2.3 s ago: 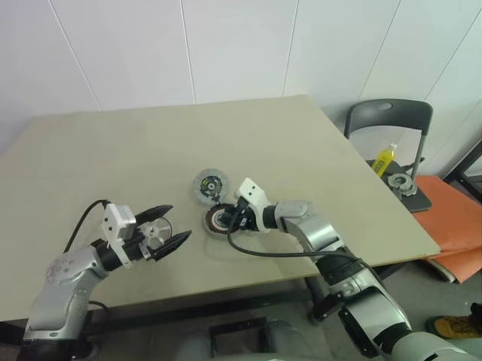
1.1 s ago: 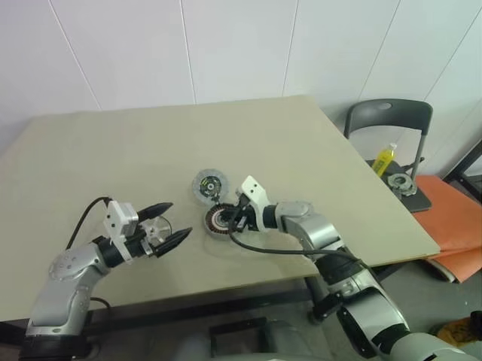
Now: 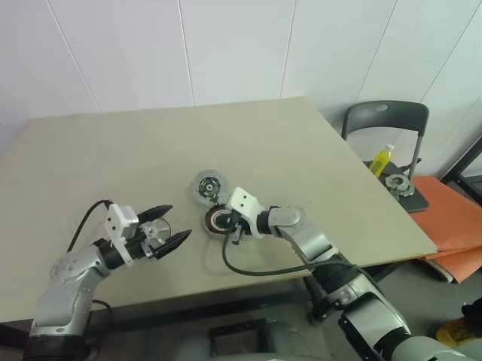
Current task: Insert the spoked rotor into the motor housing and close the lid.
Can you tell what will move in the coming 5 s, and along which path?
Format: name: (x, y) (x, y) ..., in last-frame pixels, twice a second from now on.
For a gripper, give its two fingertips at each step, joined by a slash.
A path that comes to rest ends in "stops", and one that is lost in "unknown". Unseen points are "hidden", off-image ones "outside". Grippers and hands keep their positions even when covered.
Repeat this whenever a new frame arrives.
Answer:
spoked rotor: (151, 235) (151, 235) (151, 235) (150, 235) (147, 236) (145, 236) (145, 236) (145, 235) (143, 230) (153, 221) (186, 199)
left gripper: (173, 206)/(192, 231) (173, 206)/(192, 231) (173, 206)/(192, 231) (170, 209)/(189, 232) (155, 219)/(175, 239) (145, 235)/(160, 247) (143, 239)/(144, 244) (135, 235)/(135, 240) (148, 224)/(146, 230) (152, 220)/(151, 225) (183, 198)/(182, 203)
right gripper: (217, 217)/(215, 222) (218, 190)/(210, 199) (218, 199)/(214, 209) (217, 207)/(218, 216) (211, 206)/(212, 211) (211, 206)/(211, 209) (212, 207)/(212, 210) (212, 205)/(212, 208) (213, 205)/(213, 208) (220, 208)/(220, 211) (242, 221)/(242, 224)

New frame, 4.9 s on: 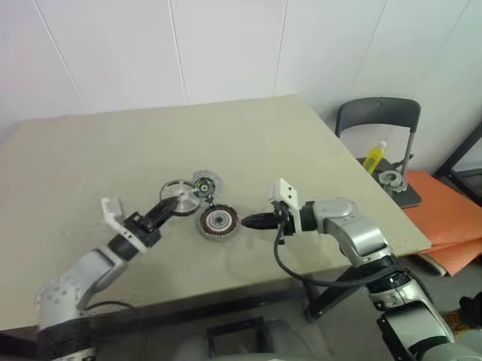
spoked rotor: (181, 198) (208, 204) (218, 214) (221, 212) (221, 213) (222, 215) (222, 215) (218, 217) (213, 219) (206, 223) (206, 223)
round motor housing: (218, 223) (218, 223) (219, 223) (218, 223) (218, 223) (218, 223) (218, 223) (216, 224) (213, 225) (206, 226) (206, 226)
gray motor lid: (203, 188) (203, 188) (203, 188) (203, 188) (203, 188) (203, 188) (203, 188) (208, 187) (219, 191) (240, 201) (240, 202)
left gripper: (178, 197)/(177, 202) (204, 202)/(203, 207) (215, 211)/(213, 217) (218, 208)/(217, 214) (217, 209)/(216, 214) (219, 211)/(217, 216) (219, 211)/(218, 217) (221, 204)/(215, 217) (219, 197)/(212, 210) (212, 186)/(209, 191) (213, 196)/(211, 200)
right gripper: (241, 220)/(241, 223) (244, 223)/(244, 226) (243, 222)/(243, 225) (242, 223)/(242, 226) (244, 223)/(244, 226) (252, 223)/(252, 226) (252, 223)/(252, 226) (252, 221)/(252, 224) stops

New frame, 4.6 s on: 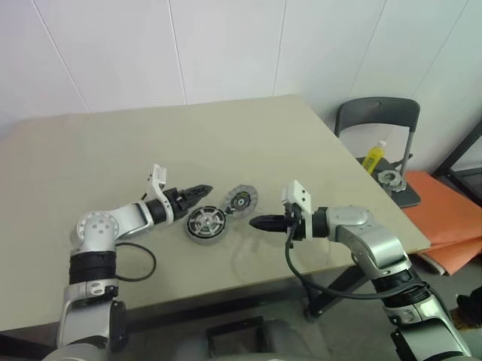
gray motor lid: (240, 202) (240, 202) (240, 202) (240, 202) (245, 202) (243, 202) (241, 200) (240, 199) (240, 200) (238, 199) (224, 201)
left gripper: (212, 187)/(209, 190) (214, 199)/(211, 202) (215, 211)/(213, 215) (209, 215)/(209, 218) (186, 206)/(186, 209) (172, 217)/(172, 220) (178, 219)/(178, 222) (184, 222)/(184, 225) (187, 221)/(187, 224) stops
right gripper: (249, 220)/(249, 223) (249, 220)/(249, 223) (249, 220)/(249, 223) (251, 222)/(251, 225) (264, 230)/(264, 233) (257, 217)/(257, 220) (249, 212)/(248, 218) (242, 209)/(240, 219) (242, 207)/(239, 216) (239, 200)/(237, 206) (217, 183)/(216, 186)

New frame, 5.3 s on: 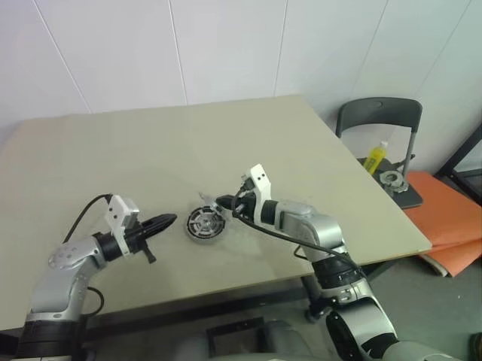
gray motor lid: (215, 206) (209, 211) (203, 219) (200, 223) stops
right gripper: (216, 199)/(215, 202) (213, 205)/(212, 208) (207, 211)/(207, 214) (200, 216)/(200, 220) (199, 211)/(192, 228) (202, 207)/(191, 231) (202, 206)/(191, 229) (201, 205)/(191, 228) (202, 206)/(193, 230) stops

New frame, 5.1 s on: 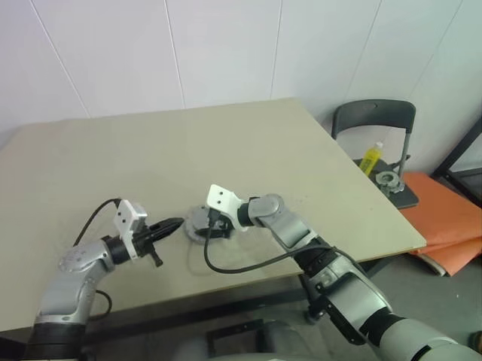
round motor housing: (204, 226) (209, 226) (209, 226) (210, 226) (209, 227) (209, 229) (205, 229) (201, 230) (195, 229) (193, 226) (193, 222)
gray motor lid: (204, 223) (209, 223) (209, 223) (210, 223) (209, 224) (209, 225) (205, 225) (201, 226) (194, 224) (191, 221) (192, 218)
left gripper: (184, 219)/(184, 222) (185, 220)/(185, 223) (215, 211)/(215, 214) (213, 210)/(213, 213) (213, 213)/(213, 216) (214, 217)/(214, 220) (211, 217)/(211, 220) (210, 216)/(210, 219) (206, 211)/(206, 214) (204, 199)/(204, 202) (175, 180)/(174, 184)
right gripper: (203, 208)/(195, 232) (208, 206)/(200, 229) (209, 207)/(199, 230) (215, 208)/(203, 230) (225, 217)/(217, 230) (234, 228)/(234, 231) (223, 225)/(228, 231) (212, 223)/(222, 234) (205, 225)/(214, 235) (209, 217)/(215, 224) (208, 211)/(215, 220)

